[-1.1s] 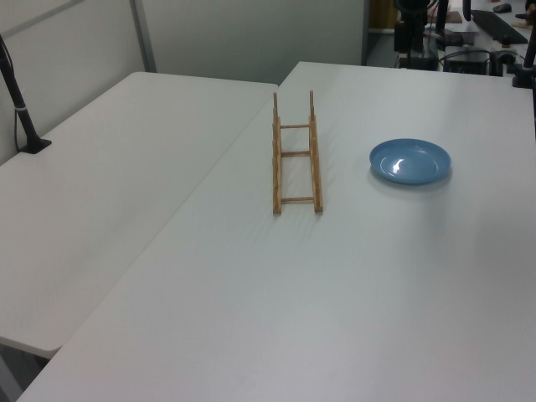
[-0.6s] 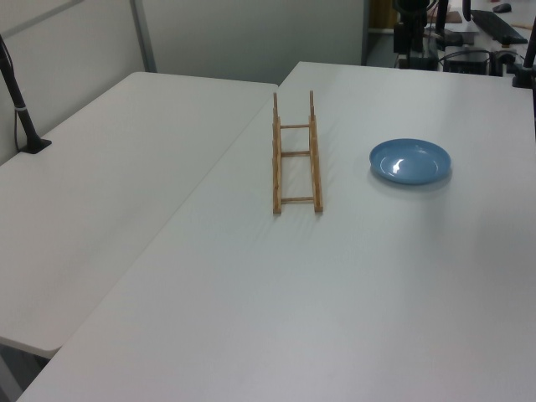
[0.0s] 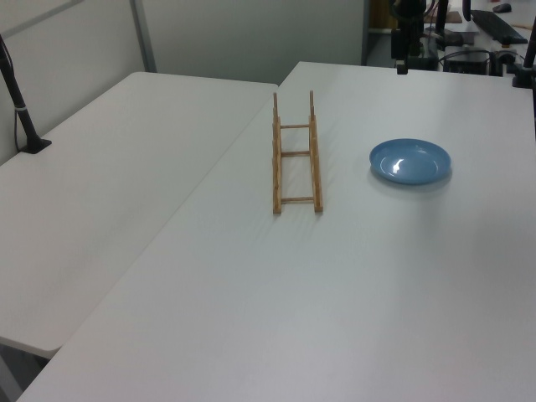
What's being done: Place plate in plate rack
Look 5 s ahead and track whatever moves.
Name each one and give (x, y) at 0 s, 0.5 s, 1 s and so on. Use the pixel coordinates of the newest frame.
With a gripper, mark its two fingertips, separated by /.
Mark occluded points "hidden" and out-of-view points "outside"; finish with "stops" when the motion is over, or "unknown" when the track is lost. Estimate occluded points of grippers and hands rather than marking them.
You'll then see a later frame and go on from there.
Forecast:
blue plate: (410, 162) (410, 162) (410, 162) (410, 162) (410, 162) (406, 161) (401, 161) (397, 147) (382, 107) (353, 68) (324, 50)
gripper: (414, 57)/(403, 74) (407, 75)/(400, 89) (411, 98)/(406, 109) (413, 116)/(409, 124) (410, 132)/(408, 137) (407, 143)/(406, 146) (404, 145)/(404, 145) (399, 132)/(399, 133) (391, 81)/(391, 82) (360, 30)/(360, 31) (335, 11)/(335, 12)

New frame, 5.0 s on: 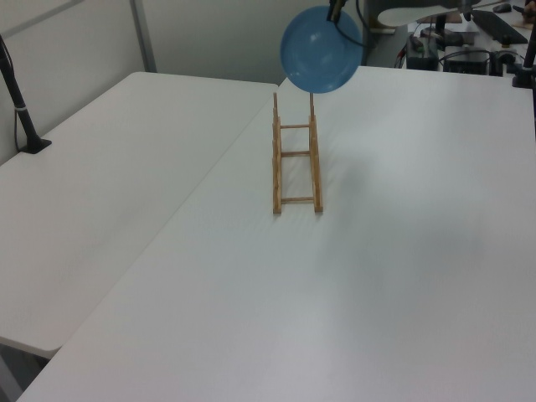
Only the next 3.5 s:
blue plate: (322, 49) (307, 59) (297, 74) (293, 86) (292, 96) stops
gripper: (334, 10)/(334, 12) (318, 20)/(318, 21) (308, 37)/(308, 39) (303, 56)/(303, 58) (303, 49)/(295, 75) (304, 60)/(286, 88) (341, 80)/(320, 96) (392, 92)/(376, 108)

